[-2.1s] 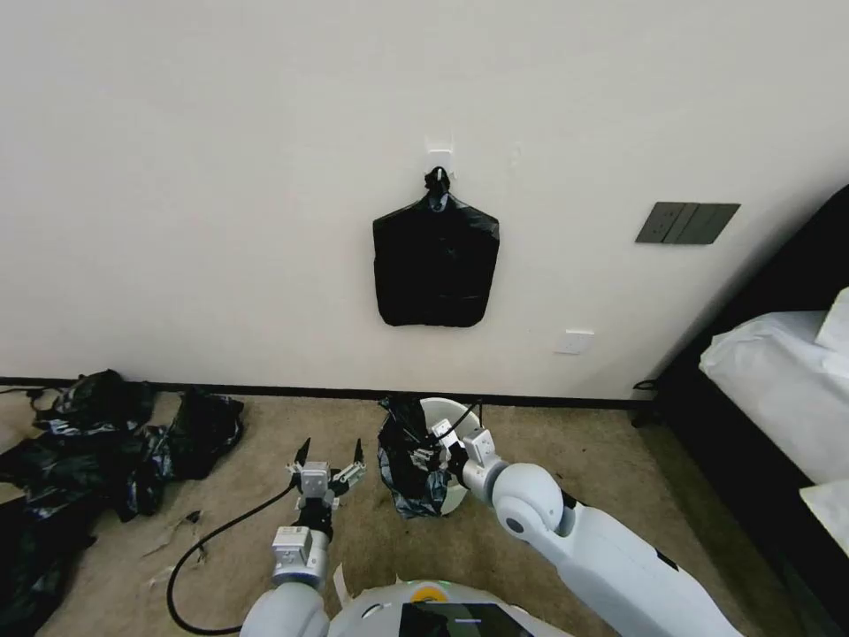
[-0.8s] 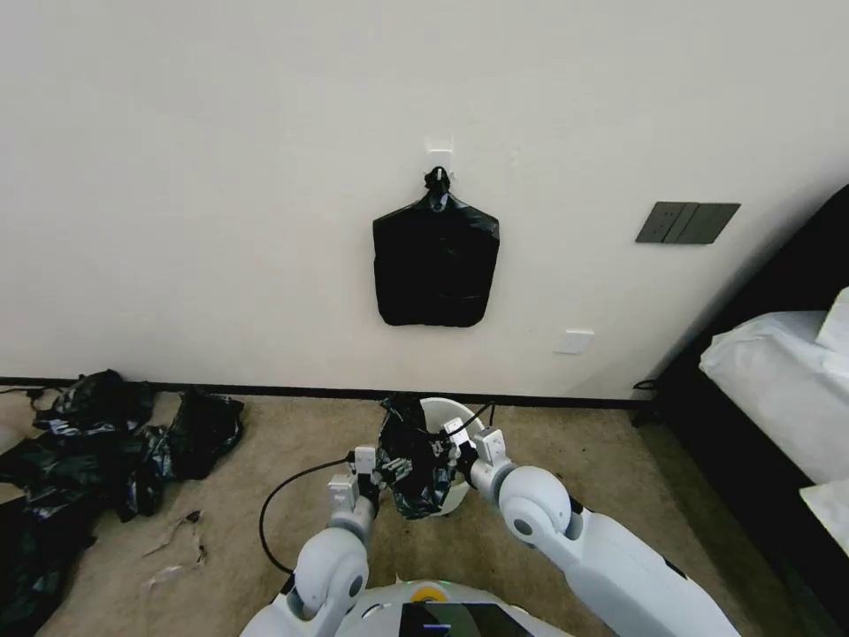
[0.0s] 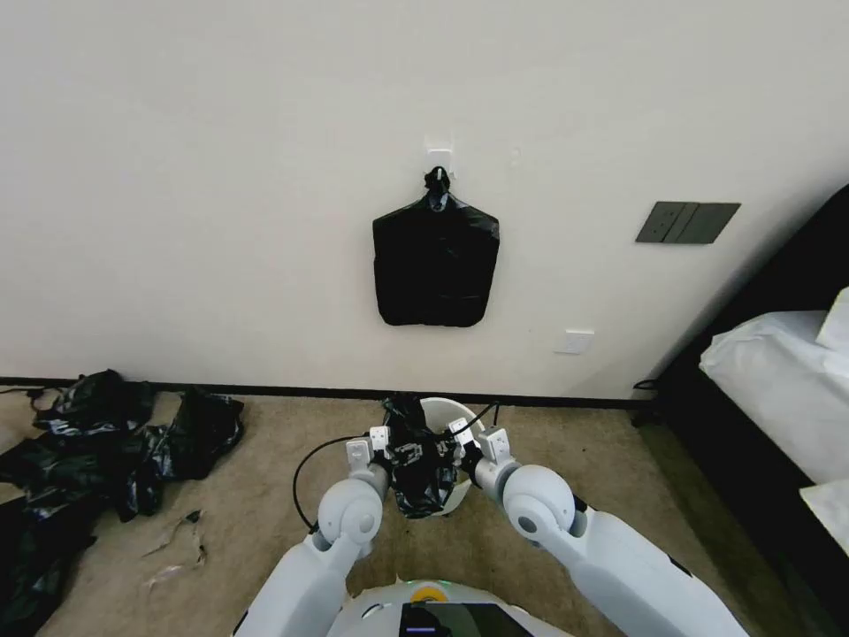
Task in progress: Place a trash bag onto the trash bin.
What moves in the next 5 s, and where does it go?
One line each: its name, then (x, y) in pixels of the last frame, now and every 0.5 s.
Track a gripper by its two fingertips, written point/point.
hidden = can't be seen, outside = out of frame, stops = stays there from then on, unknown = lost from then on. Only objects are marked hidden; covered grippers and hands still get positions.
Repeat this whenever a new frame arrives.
black trash bag: (419, 458) (421, 458) (417, 458) (412, 447) (418, 440) (421, 441) (418, 445) (417, 445) (418, 448) (419, 451) (421, 454)
white trash bin: (434, 457) (435, 457) (436, 459) (429, 449) (420, 440) (418, 438) (418, 441) (418, 442) (421, 445) (425, 449) (428, 452)
robot's left gripper: (381, 443)/(419, 439) (393, 446)/(417, 442) (395, 447)/(399, 446) (385, 443)/(385, 443) (373, 432)/(373, 432) (367, 433)/(367, 433) (367, 432)/(368, 432) (370, 432)/(370, 432) (371, 436)/(371, 436) (375, 436)/(375, 436) (378, 437)/(378, 437)
robot's right gripper: (432, 436)/(431, 436) (433, 437)/(432, 437) (432, 438)/(432, 438) (437, 429)/(437, 429) (476, 423)/(476, 423) (492, 429)/(490, 429) (483, 419)/(461, 435) (473, 396)/(438, 436) (443, 408)/(423, 446) (439, 410)/(435, 446) (434, 407)/(437, 433)

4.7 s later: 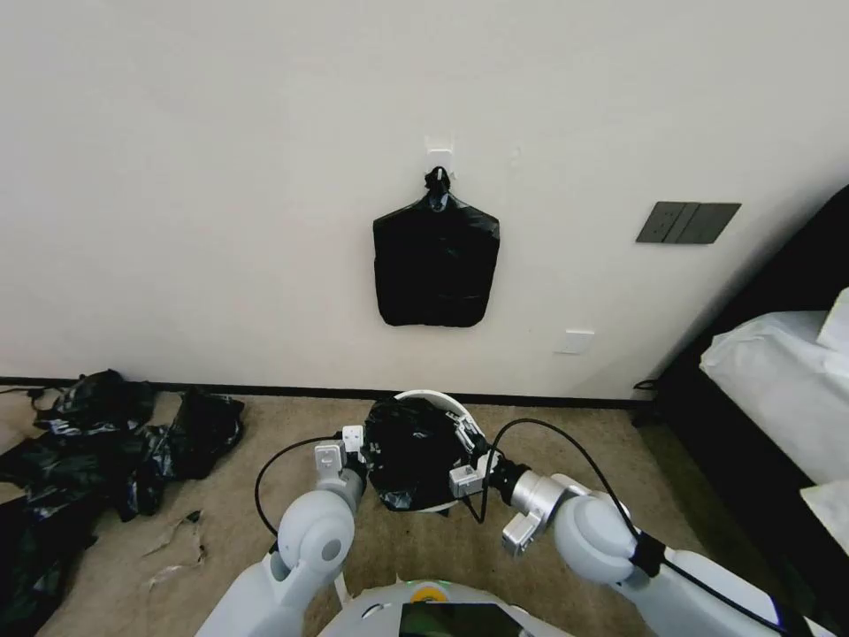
black trash bag: (419, 453) (422, 455) (427, 461) (435, 459) (439, 457) (440, 454) (442, 450) (430, 443) (424, 442) (418, 440) (417, 438)
white trash bin: (426, 450) (429, 453) (430, 459) (434, 466) (437, 468) (437, 463) (436, 457) (428, 450) (423, 447) (417, 444) (417, 442)
robot's left gripper: (376, 437)/(376, 437) (380, 438)/(380, 438) (379, 442)/(380, 442) (381, 440)/(381, 440) (388, 424)/(388, 425) (390, 422)/(390, 422) (389, 418)/(390, 418) (377, 422)/(378, 422) (366, 419)/(367, 419) stops
robot's right gripper: (437, 409)/(437, 444) (434, 413)/(437, 430) (435, 419)/(435, 420) (451, 388)/(451, 389) (464, 396)/(464, 396) (476, 402)/(476, 403) (480, 417)/(480, 417) (492, 391)/(480, 399) (491, 404)/(462, 431) (456, 453)/(433, 498) (447, 453)/(438, 473)

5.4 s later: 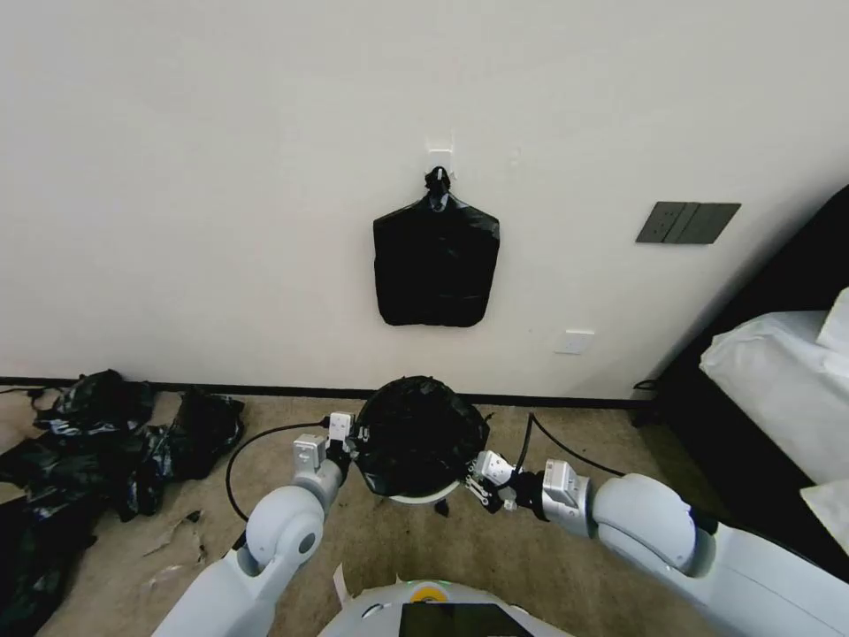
black trash bag: (419, 437) (411, 439) (411, 439) (419, 442) (414, 442) (401, 435) (403, 436) (411, 441) (426, 451) (431, 451) (436, 455)
white trash bin: (419, 441) (411, 437) (413, 437) (419, 441) (414, 441) (402, 434) (404, 436) (411, 441) (426, 451) (431, 451) (436, 455)
robot's left gripper: (370, 416)/(370, 416) (361, 416)/(361, 416) (366, 419)/(366, 419) (373, 427)/(373, 426) (368, 431)/(368, 431) (357, 424)/(357, 424) (350, 422)/(350, 422) (373, 429)/(373, 429) (381, 427)/(381, 427) (385, 426)/(385, 426) (390, 429)/(391, 429)
robot's right gripper: (446, 468)/(445, 468) (447, 493)/(447, 493) (426, 506)/(426, 506) (434, 506)/(434, 506) (442, 498)/(438, 507) (446, 493)/(430, 529) (460, 475)/(430, 520) (453, 448)/(435, 457) (431, 443)/(431, 443) (417, 443)/(417, 443) (414, 448)/(414, 448)

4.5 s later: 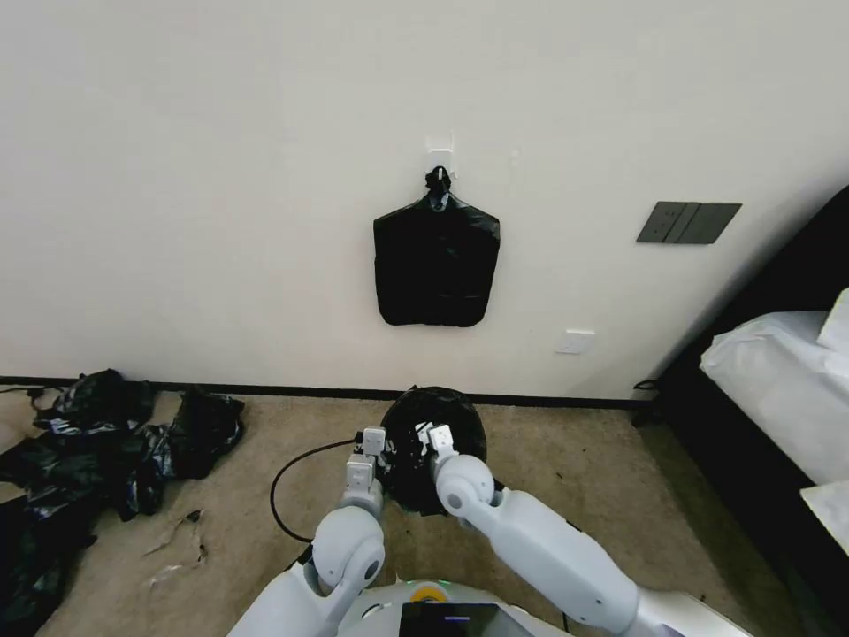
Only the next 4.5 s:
robot's left gripper: (385, 426)/(385, 426) (390, 429)/(391, 429) (391, 429)/(392, 429) (391, 431)/(392, 431) (388, 431)/(388, 431) (388, 447)/(388, 447) (385, 456)/(392, 454) (380, 454)/(407, 448) (347, 419)/(388, 418) (298, 405)/(348, 407)
robot's right gripper: (417, 443)/(417, 443) (414, 448)/(414, 448) (419, 453)/(419, 453) (421, 455)/(421, 455) (423, 446)/(411, 451) (439, 429)/(403, 448) (453, 422)/(412, 439) (456, 425)/(414, 441) (491, 411)/(449, 418) (571, 412)/(520, 410)

